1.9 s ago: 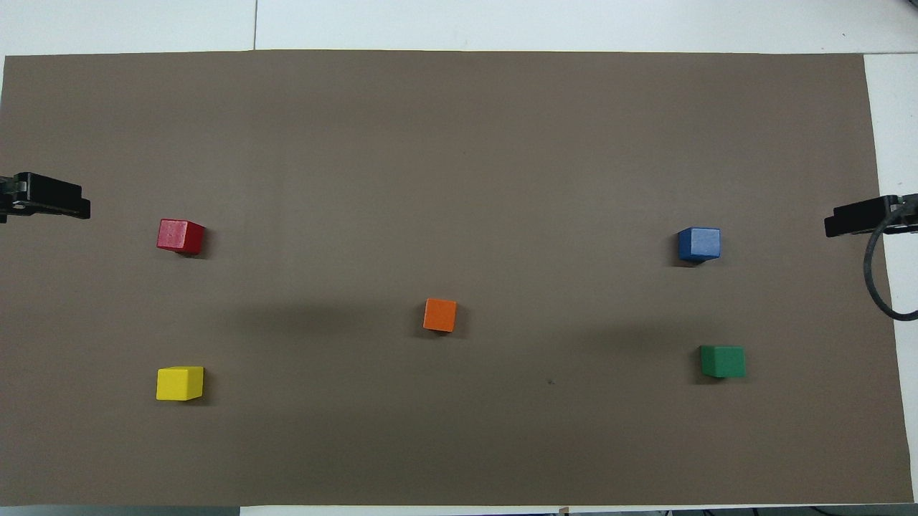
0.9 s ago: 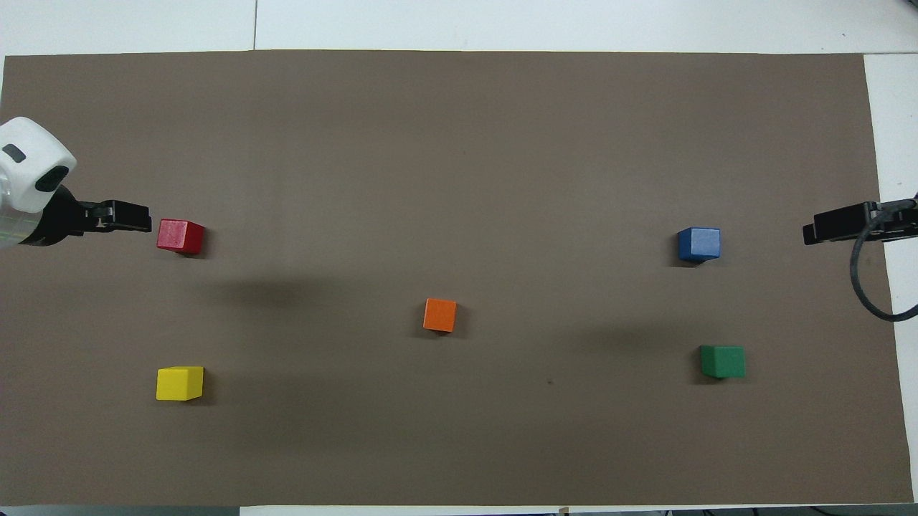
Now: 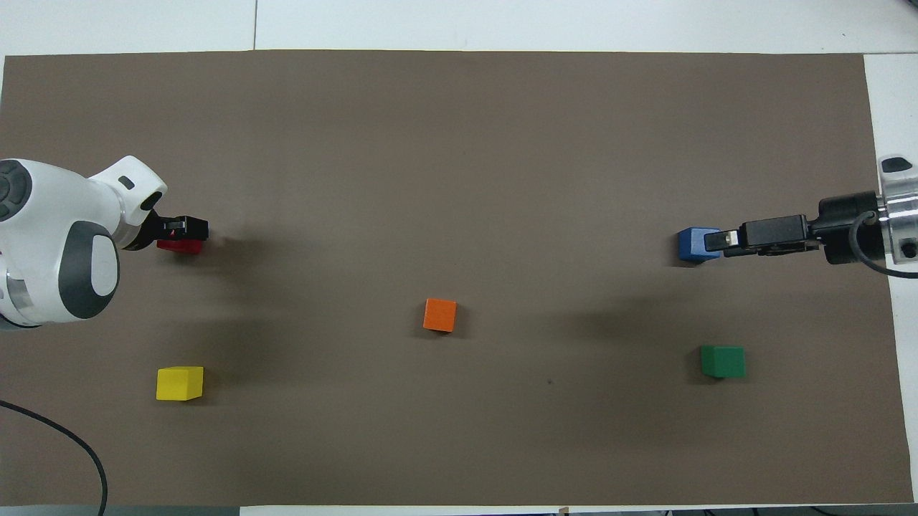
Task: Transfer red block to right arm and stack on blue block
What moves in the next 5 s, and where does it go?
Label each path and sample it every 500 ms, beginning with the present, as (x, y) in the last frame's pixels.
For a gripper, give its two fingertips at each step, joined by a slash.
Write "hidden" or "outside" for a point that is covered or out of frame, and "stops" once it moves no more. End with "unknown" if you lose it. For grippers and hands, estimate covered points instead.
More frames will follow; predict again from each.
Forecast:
red block: (181, 236) (181, 236) (181, 218) (287, 230) (404, 232) (468, 266) (483, 277) (489, 284) (484, 285) (486, 264) (535, 252)
robot's left gripper: (200, 231)/(148, 234) (196, 232)/(167, 235) (199, 203)/(170, 222) (302, 206)/(286, 249) (418, 207)/(421, 253) (475, 246)/(486, 290) (491, 259)/(503, 301) (486, 265)/(495, 309) (481, 261)/(490, 312) (350, 216)/(356, 297) (166, 192)/(147, 264)
robot's right gripper: (721, 249)/(704, 243) (657, 240)/(670, 228) (586, 252)/(628, 241) (539, 274)/(600, 262) (490, 282)/(558, 268) (472, 287)/(538, 272) (451, 289)/(518, 274) (458, 284)/(497, 275) (456, 282)/(495, 274) (456, 258)/(493, 249) (500, 246)/(522, 237)

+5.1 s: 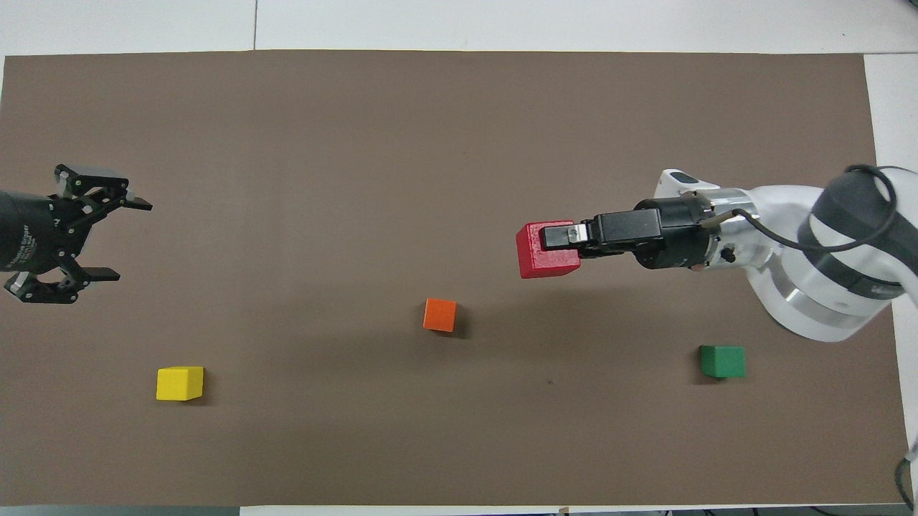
red block: (548, 249) (624, 271) (718, 256) (742, 245) (724, 240) (715, 241) stops
robot's left gripper: (145, 201)/(117, 267) (115, 235)/(53, 267) (114, 212)/(37, 221) (123, 219)/(47, 227) (96, 199)/(15, 208) (110, 201)/(32, 210) (117, 206)/(39, 212) (117, 208)/(39, 214) (116, 219)/(37, 225) (107, 227)/(26, 233) (102, 229)/(20, 236)
robot's right gripper: (522, 246)/(538, 238) (612, 263)/(606, 267) (723, 246)/(694, 255) (749, 234)/(712, 240) (729, 232)/(695, 231) (723, 234)/(690, 235) (728, 232)/(696, 233) (729, 230)/(697, 230) (725, 232)/(694, 232) (732, 231)/(691, 232) (752, 217)/(699, 219)

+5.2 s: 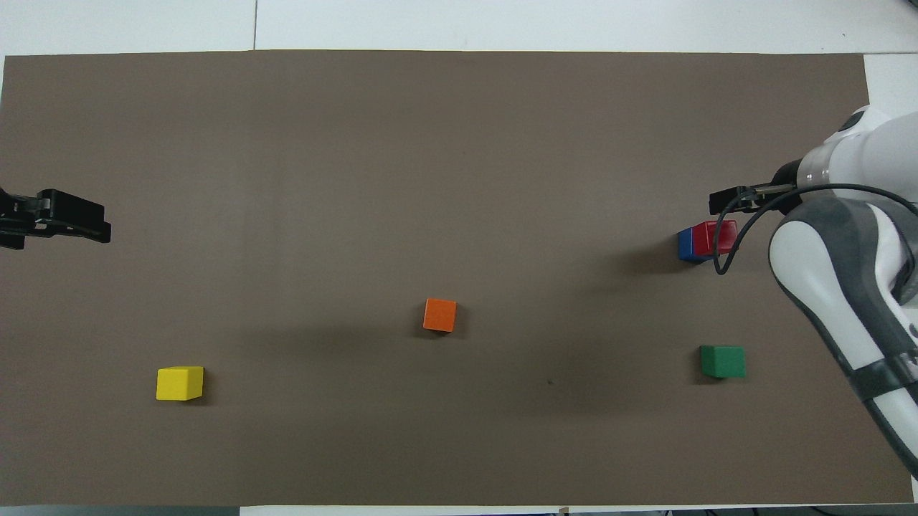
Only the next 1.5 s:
robot's right gripper: (774, 200)/(717, 205) (843, 208)/(773, 216) (870, 223)/(798, 232) (903, 227)/(828, 234)

